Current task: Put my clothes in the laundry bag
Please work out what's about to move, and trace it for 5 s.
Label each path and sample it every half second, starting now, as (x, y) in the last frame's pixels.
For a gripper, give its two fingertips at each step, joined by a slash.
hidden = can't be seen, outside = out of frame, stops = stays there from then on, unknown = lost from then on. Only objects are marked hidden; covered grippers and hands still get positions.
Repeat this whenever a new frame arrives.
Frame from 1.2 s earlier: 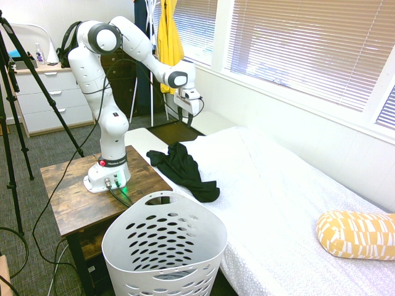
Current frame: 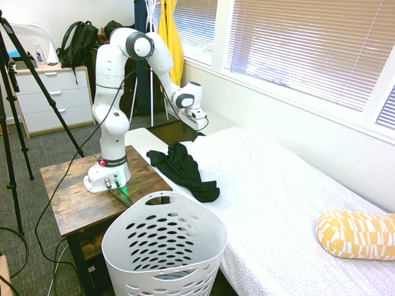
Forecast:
dark green garment: (183, 172) (183, 172) (183, 172) (183, 173) (183, 173) (183, 173) (184, 173) (186, 170) (190, 161) (194, 148) (194, 140)
gripper: (193, 143)/(186, 137) (184, 147)/(176, 142) (180, 155)/(172, 150) (182, 162)/(172, 158) (182, 162)/(173, 158) (182, 161)/(177, 159) (182, 161)/(181, 160) (186, 153)/(185, 153) (197, 124)/(195, 124) (206, 94)/(205, 94) (204, 75)/(202, 75)

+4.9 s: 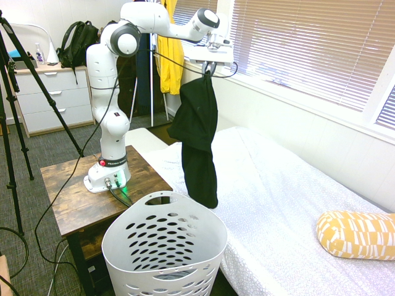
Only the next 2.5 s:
dark green garment: (197, 136) (175, 164) (154, 192) (150, 225) (168, 277) (168, 277)
gripper: (205, 78)/(203, 78) (179, 60)/(177, 59) (159, 124)/(157, 123) (158, 180)/(157, 180) (173, 202)/(168, 201) (218, 162)/(207, 161)

